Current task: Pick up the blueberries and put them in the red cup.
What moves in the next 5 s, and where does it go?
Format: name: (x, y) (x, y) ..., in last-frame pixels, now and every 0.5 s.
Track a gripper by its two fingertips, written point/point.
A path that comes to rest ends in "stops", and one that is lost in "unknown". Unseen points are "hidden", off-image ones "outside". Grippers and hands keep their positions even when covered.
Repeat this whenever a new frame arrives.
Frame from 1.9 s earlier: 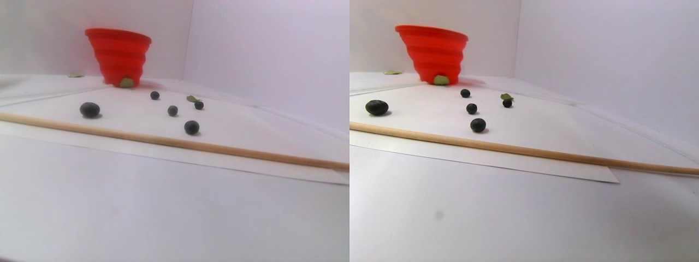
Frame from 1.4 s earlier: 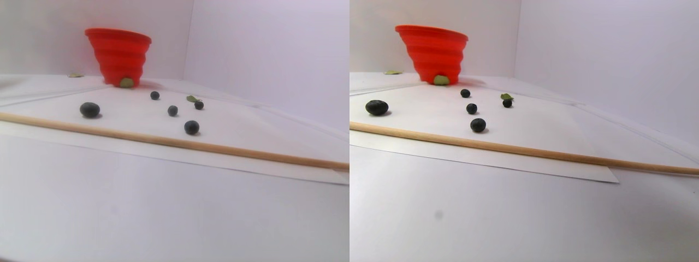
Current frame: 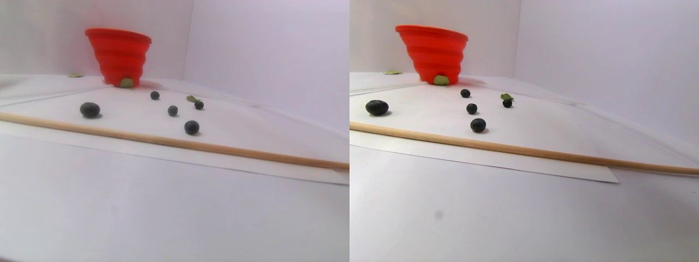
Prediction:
black gripper with pink fingertips: outside outside outside outside (192, 24)/(217, 20) (196, 43)/(220, 41) (198, 68)/(220, 68) (197, 82)/(218, 83) (195, 92)/(215, 93) (192, 97)/(211, 98) (191, 102)/(210, 103)

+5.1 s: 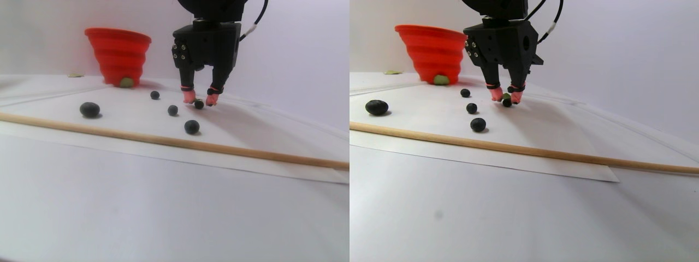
blueberry: (199, 105) (199, 105) (199, 105) (200, 105) (199, 104) (191, 97) (182, 78) (171, 62) (159, 47) (147, 33) (134, 21)
black gripper with pink fingertips: (191, 103)/(210, 104) (192, 105)/(209, 106) (192, 105)/(209, 107) (195, 105)/(208, 107) (194, 104)/(206, 106) (185, 97)/(199, 98) (176, 78)/(190, 79) (164, 62)/(178, 64) (152, 47)/(167, 49) (139, 34)/(155, 35) (127, 22)/(143, 23)

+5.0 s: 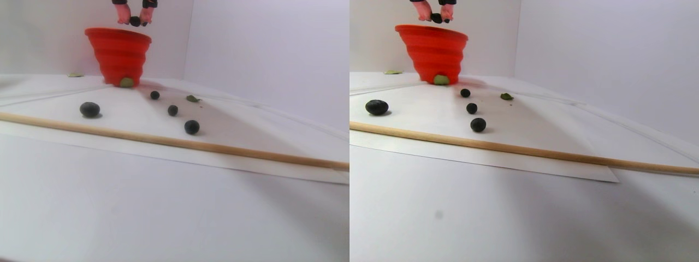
black gripper with pink fingertips: (127, 22)/(143, 23) (120, 9)/(138, 10) (117, 13)/(133, 14) (116, 24)/(132, 25) (115, 23)/(130, 24) (112, 23)/(130, 25) (118, 19)/(137, 21) (134, 16)/(154, 17) (153, 14)/(173, 14) (160, 31)/(180, 30) (163, 52)/(183, 50)

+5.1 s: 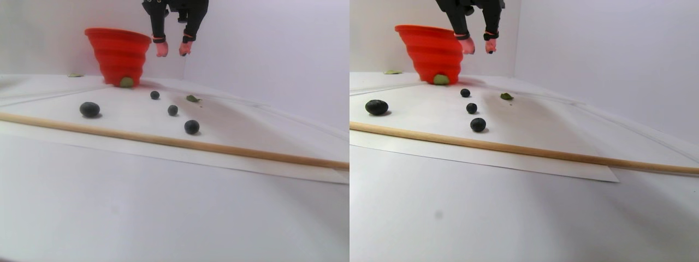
black gripper with pink fingertips: (164, 56)/(183, 55) (160, 65)/(180, 65) (156, 75)/(176, 75) (153, 81)/(172, 83) (150, 87)/(169, 90) (146, 90)/(166, 93) (146, 90)/(165, 94) (146, 93)/(165, 95) (146, 96)/(165, 99) (149, 95)/(167, 98) (153, 94)/(169, 96)

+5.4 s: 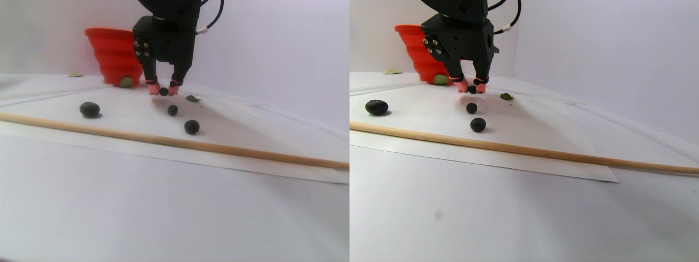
blueberry: (164, 92) (165, 77) (163, 66) (152, 61) (142, 48) (135, 37) (128, 25) (124, 19) (120, 12) (118, 25) hidden
black gripper with pink fingertips: (156, 93)/(171, 94) (157, 79)/(173, 80) (155, 68)/(171, 69) (144, 62)/(161, 63) (134, 49)/(150, 50) (127, 38)/(143, 39) (119, 26)/(137, 28) (115, 20)/(133, 22) (111, 14)/(129, 16) (110, 25)/(127, 27) (108, 23)/(128, 25)

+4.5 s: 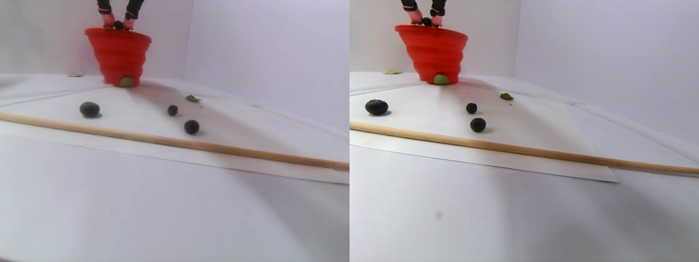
black gripper with pink fingertips: (110, 25)/(127, 27) (108, 23)/(128, 25) (114, 13)/(134, 15) (130, 9)/(150, 9) (151, 18)/(171, 18) (172, 31)/(192, 30) (179, 44)/(202, 42) (180, 56)/(204, 55) (180, 71)/(204, 71) (174, 82)/(198, 83) (167, 88)/(191, 90)

